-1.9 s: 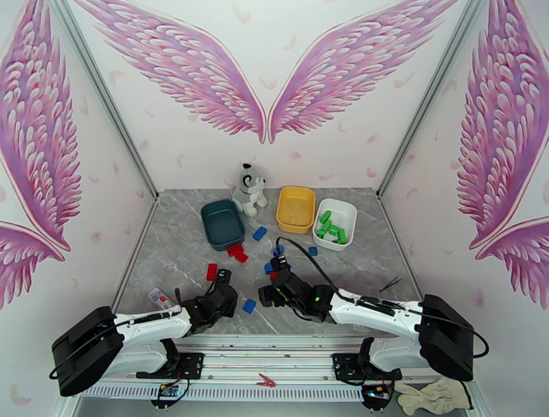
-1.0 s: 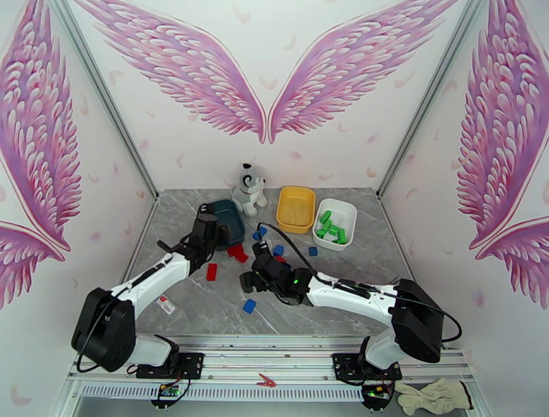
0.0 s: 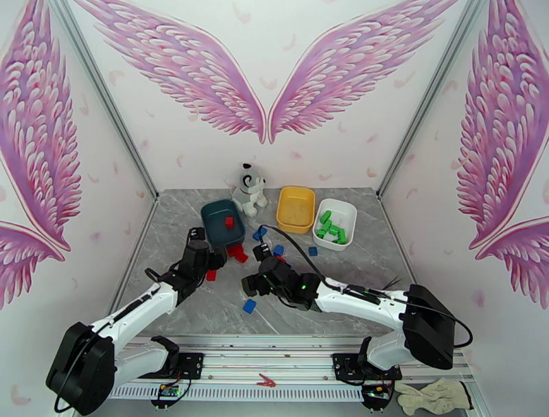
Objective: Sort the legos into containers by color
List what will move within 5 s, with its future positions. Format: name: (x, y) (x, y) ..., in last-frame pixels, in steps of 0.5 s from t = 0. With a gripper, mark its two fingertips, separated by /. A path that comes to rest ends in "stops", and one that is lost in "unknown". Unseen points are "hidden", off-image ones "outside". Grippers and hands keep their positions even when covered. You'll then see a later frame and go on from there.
red lego brick: (212, 272) hidden hidden hidden (217, 228) (218, 231) (219, 233) stops
left gripper: (207, 252)/(222, 258) (206, 269)/(221, 274) (207, 271)/(217, 273) (211, 267)/(221, 269) (211, 228)/(223, 234) (226, 246)/(240, 252) (241, 263)/(256, 271) (257, 280)/(274, 288) (273, 275)/(287, 285) stops
right gripper: (245, 281)/(261, 275) (240, 287)/(256, 281) (241, 290)/(256, 283) (239, 287)/(255, 281) (246, 280)/(262, 273) (262, 279)/(278, 273) (278, 277)/(295, 273) (294, 275)/(311, 273) (297, 274)/(315, 272) stops

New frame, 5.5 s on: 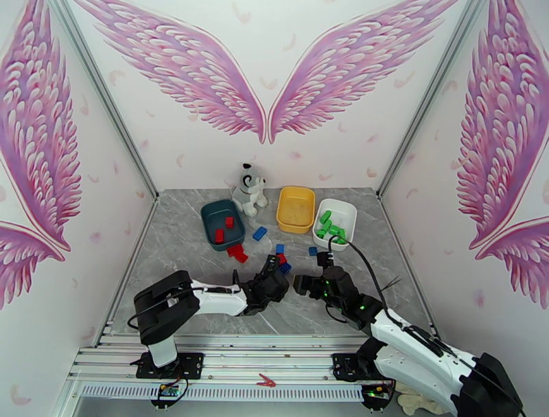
red lego brick: (241, 257) hidden (241, 257) (241, 257) (241, 257) hidden hidden hidden hidden hidden (225, 237)
left gripper: (273, 277)/(280, 286) (247, 255)/(255, 263) (221, 219)/(230, 225) (227, 236)/(238, 242) (233, 252)/(247, 259) (237, 257)/(250, 265) (238, 255)/(249, 262) (239, 252)/(247, 260) (234, 249)/(242, 256) (224, 236)/(234, 242) (218, 220)/(231, 227)
right gripper: (298, 279)/(316, 277) (269, 282)/(286, 278) (255, 275)/(271, 269) (261, 277)/(278, 272) (268, 279)/(285, 274) (271, 280)/(288, 276) (273, 281)/(290, 277) (275, 282)/(292, 278) (271, 284)/(288, 279) (264, 283)/(282, 278) (261, 277)/(278, 272)

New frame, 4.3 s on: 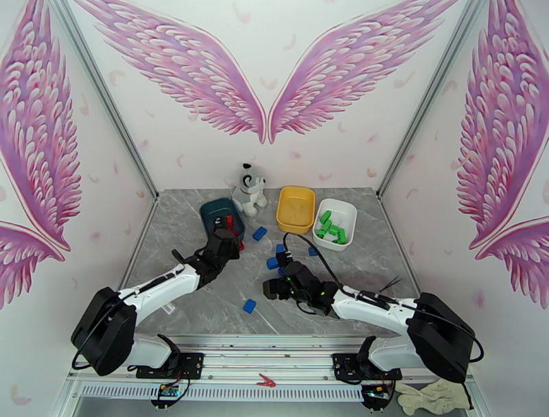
left gripper: (226, 243)/(235, 249) (220, 226)/(232, 233) (221, 226)/(235, 232) (227, 248)/(242, 253) (232, 256)/(246, 263) (234, 250)/(247, 257) (234, 246)/(248, 254) (235, 248)/(249, 256) (232, 247)/(246, 255) (231, 245)/(244, 252) (232, 241)/(246, 248)

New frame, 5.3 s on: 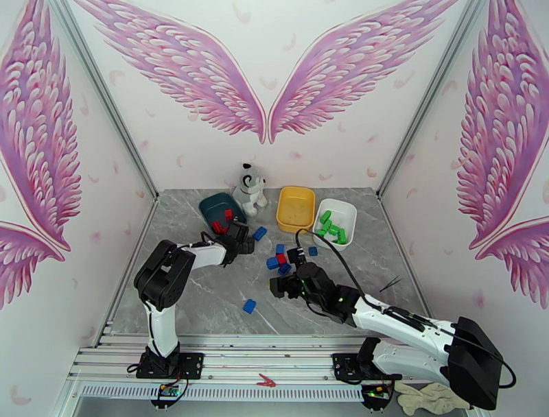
left gripper: (235, 238)/(249, 245) (241, 239)/(250, 247) (241, 240)/(249, 247) (236, 233)/(246, 239) (230, 225)/(242, 232) (225, 217)/(239, 224) (230, 261)/(246, 265) (230, 271)/(247, 273) (230, 272)/(246, 274) (229, 274)/(246, 275) (216, 264)/(234, 261)
right gripper: (273, 281)/(290, 277) (274, 280)/(291, 275) (274, 280)/(291, 275) (273, 276)/(290, 272) (272, 272)/(289, 268) (272, 269)/(288, 264) (266, 255)/(281, 252) (267, 254)/(282, 252) (271, 257)/(284, 256) (275, 260)/(287, 259) (268, 252)/(279, 251)

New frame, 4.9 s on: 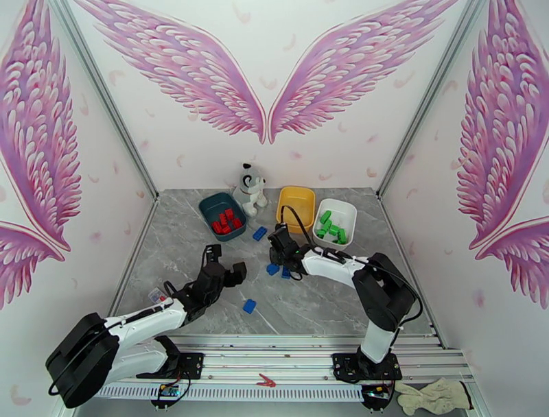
left gripper: (222, 267)/(240, 265) (191, 251)/(209, 243) (186, 258)/(205, 251) (205, 272)/(222, 271) (225, 286)/(239, 292) (236, 294)/(249, 304) (243, 298)/(254, 309) (246, 301)/(254, 311) (252, 275)/(260, 282) (273, 223)/(281, 229) (286, 204)/(295, 212)
right gripper: (274, 256)/(285, 255) (245, 239)/(256, 236) (221, 215)/(233, 208) (244, 233)/(258, 228) (267, 252)/(283, 248) (282, 266)/(298, 262) (291, 276)/(308, 272) (295, 280)/(313, 276) (293, 282)/(310, 279) (296, 277)/(313, 274) (300, 275)/(317, 273)

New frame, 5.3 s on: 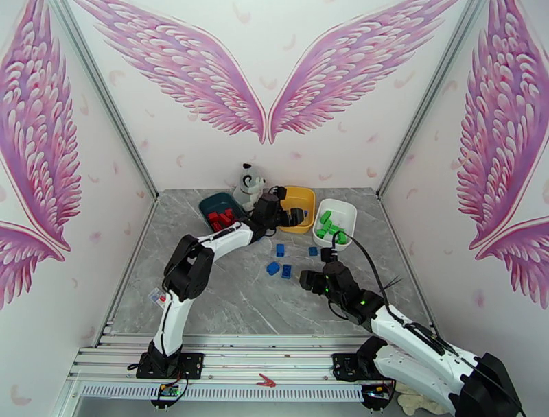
blue lego brick: (287, 271) (287, 271) hidden hidden hidden hidden hidden (293, 217) hidden hidden (293, 217)
left gripper: (292, 206)/(303, 216) (254, 248)/(270, 251) (228, 269)/(248, 271) (219, 279)/(240, 280) (237, 279)/(256, 281) (257, 251)/(275, 253) (255, 243)/(273, 244) (247, 242)/(267, 242) (229, 259)/(249, 258) (226, 270)/(245, 269) (229, 277)/(248, 276)
right gripper: (304, 275)/(321, 274) (298, 266)/(314, 263) (282, 272)/(298, 270) (278, 273)/(293, 272) (281, 271)/(291, 272) (292, 248)/(302, 248) (293, 227)/(305, 226) (291, 208)/(305, 206) (282, 225)/(296, 223) (277, 239)/(291, 238) (274, 249)/(288, 249)

